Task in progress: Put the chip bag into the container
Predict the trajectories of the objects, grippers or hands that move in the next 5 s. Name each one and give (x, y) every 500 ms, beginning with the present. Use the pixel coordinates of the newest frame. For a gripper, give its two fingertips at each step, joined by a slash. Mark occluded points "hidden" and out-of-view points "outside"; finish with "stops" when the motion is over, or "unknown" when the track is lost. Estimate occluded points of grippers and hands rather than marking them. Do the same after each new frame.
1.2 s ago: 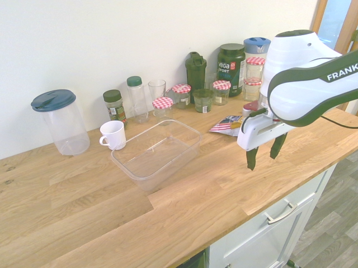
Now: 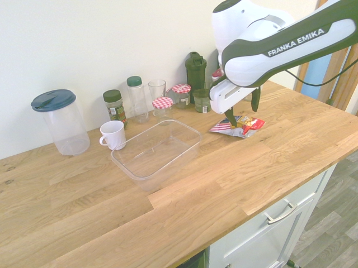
red and silver chip bag: (238, 126) (238, 126) (238, 126) (239, 126) (239, 127) (227, 121) (201, 108) (176, 98) (166, 122) (167, 136) (169, 146)
white gripper with black fingers: (235, 126)/(255, 112) (232, 137)/(250, 122) (236, 140)/(252, 126) (241, 140)/(253, 129) (245, 137)/(251, 132) (235, 127)/(237, 126) (210, 111)/(213, 109) (186, 98)/(189, 96) (174, 125)/(176, 123) (172, 142)/(174, 141) (172, 152)/(176, 147)

